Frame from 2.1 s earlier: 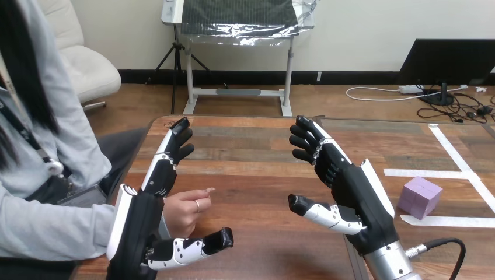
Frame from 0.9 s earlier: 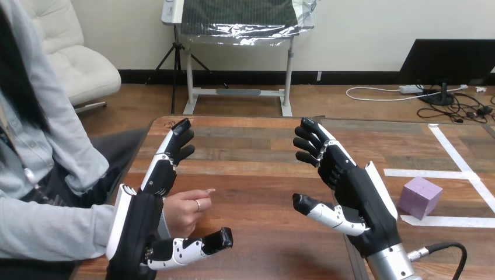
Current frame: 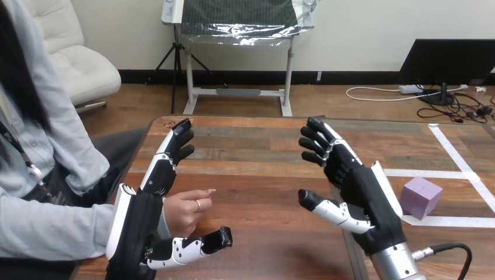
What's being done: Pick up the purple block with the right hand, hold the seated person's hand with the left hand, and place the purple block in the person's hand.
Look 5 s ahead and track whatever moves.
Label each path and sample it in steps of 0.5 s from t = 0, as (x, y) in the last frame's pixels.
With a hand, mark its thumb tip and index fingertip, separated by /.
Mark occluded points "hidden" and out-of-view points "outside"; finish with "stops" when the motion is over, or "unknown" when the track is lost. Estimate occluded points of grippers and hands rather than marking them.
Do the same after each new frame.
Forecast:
left robot hand: (228, 236)/(187, 121) (228, 236)/(187, 123) (226, 235)/(185, 124) (224, 233)/(182, 123) (225, 233)/(182, 123) (226, 234)/(182, 123) (226, 234)/(182, 122) (226, 234)/(181, 121) (223, 234)/(177, 122) stops
right robot hand: (302, 195)/(310, 121) (316, 176)/(324, 108) (342, 151)/(352, 89) (367, 132)/(386, 69) (382, 122)/(410, 62) (388, 121)/(426, 65) (390, 130)/(436, 79) (393, 143)/(443, 95) (389, 162)/(432, 120) (390, 179)/(430, 139) (390, 192)/(430, 154)

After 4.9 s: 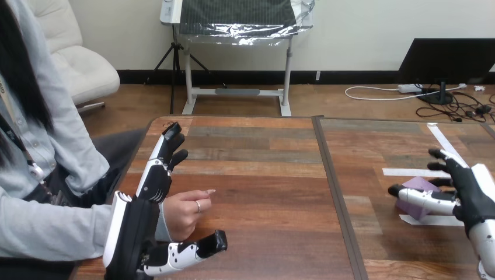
purple block: (419, 197) (419, 197) (418, 198) (418, 198) (418, 198) (417, 200) (415, 203) (421, 202) (419, 194) (417, 185) (415, 177)
left robot hand: (223, 240)/(176, 125) (221, 244)/(173, 128) (217, 242)/(169, 123) (215, 246)/(169, 126) (214, 248)/(169, 127) (214, 248)/(170, 128) (213, 248)/(170, 129) (212, 248)/(171, 129) (215, 245)/(173, 130) (218, 243)/(175, 131) (220, 241)/(176, 131)
right robot hand: (391, 190)/(431, 152) (389, 201)/(428, 163) (391, 199)/(428, 162) (392, 202)/(428, 163) (393, 206)/(425, 167) (395, 209)/(419, 176) (399, 209)/(422, 184) (405, 208)/(429, 184) (403, 199)/(428, 176) (401, 190)/(427, 169) (399, 181)/(425, 161)

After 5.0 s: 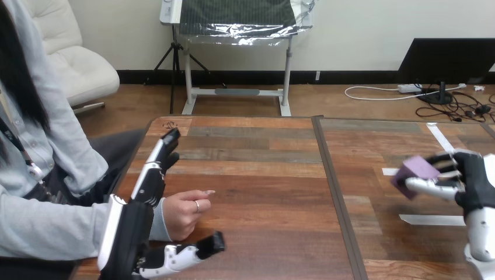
purple block: (415, 177) (399, 159) (385, 144) (371, 136) (358, 133) (347, 128) (341, 129) (335, 130) (331, 136) (335, 135) (335, 130)
left robot hand: (220, 241)/(176, 131) (227, 239)/(181, 135) (222, 238)/(179, 137) (211, 238)/(174, 137) (208, 239)/(181, 137) (206, 241)/(186, 142) (194, 240)/(181, 150) (183, 240)/(177, 158) (173, 229)/(171, 156) (164, 222)/(165, 164) (157, 223)/(163, 179)
right robot hand: (399, 181)/(425, 161) (385, 164)/(410, 143) (372, 150)/(397, 127) (359, 142)/(384, 118) (346, 141)/(371, 115) (336, 136)/(361, 108) (331, 139)/(356, 109) (326, 141)/(350, 109) (323, 147)/(345, 114) (327, 147)/(349, 113) (328, 143)/(349, 108)
person's hand: (213, 192)/(209, 204) (214, 192)/(209, 204) (215, 193)/(210, 204) (216, 193)/(211, 205) (217, 194)/(212, 205) (217, 195)/(212, 205) (219, 195)/(214, 205) (221, 196)/(215, 206) (222, 192)/(215, 202) (218, 181)/(211, 187) (219, 196)/(211, 202)

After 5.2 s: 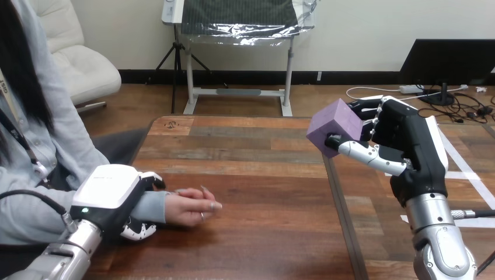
purple block: (334, 128) (333, 131) (327, 137) (320, 142) (306, 151) (292, 162) (278, 172) (262, 181) (242, 203) (239, 213) (233, 216)
left robot hand: (155, 224)/(163, 186) (151, 224)/(157, 196) (150, 224)/(154, 196) (151, 226)/(154, 196) (157, 227)/(159, 194) (164, 227)/(165, 191) (171, 228)/(171, 188) (181, 220)/(179, 179) (187, 219)/(186, 178) (189, 220)/(189, 180) (190, 220)/(191, 181)
right robot hand: (328, 141)/(348, 105) (326, 145)/(346, 109) (322, 150)/(341, 115) (314, 155)/(333, 120) (301, 164)/(319, 129) (287, 174)/(304, 139) (273, 184)/(288, 149) (259, 193)/(272, 156) (239, 215)/(251, 175) (236, 225)/(247, 184) (230, 230)/(241, 187)
person's hand: (220, 206)/(212, 211) (222, 213)/(214, 207) (221, 210)/(215, 208) (218, 203)/(230, 210) (220, 196)/(238, 221) (223, 190)/(245, 234) (226, 183)/(251, 247) (237, 174)/(257, 246) (239, 176)/(261, 245) (239, 184)/(258, 251) (232, 190)/(249, 255)

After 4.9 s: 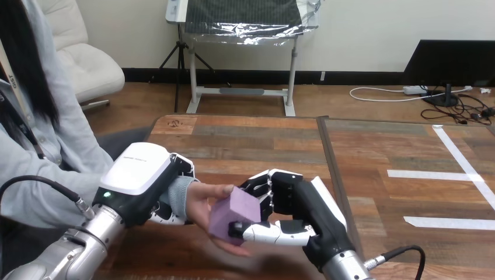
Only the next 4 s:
purple block: (234, 216) (230, 218) (231, 220) (233, 214) (235, 190) (235, 177) (224, 185) (204, 191) (202, 190)
left robot hand: (190, 220)/(190, 181) (191, 220)/(193, 182) (192, 220)/(194, 183) (196, 221)/(199, 181) (210, 222)/(212, 153) (218, 229)/(216, 142) (216, 239)/(207, 145) (215, 232)/(189, 131) (216, 224)/(177, 114)
right robot hand: (231, 230)/(242, 186) (227, 234)/(236, 189) (229, 234)/(238, 191) (232, 232)/(238, 186) (247, 220)/(263, 158) (262, 202)/(280, 139) (284, 177)/(305, 114) (302, 167)/(319, 98) (308, 165)/(316, 92)
person's hand: (234, 188)/(250, 254) (224, 198)/(244, 258) (215, 218)/(246, 259) (220, 210)/(247, 249) (224, 173)/(251, 222) (226, 161)/(256, 205) (218, 170)/(248, 206) (197, 177)/(231, 204) (196, 176)/(228, 203)

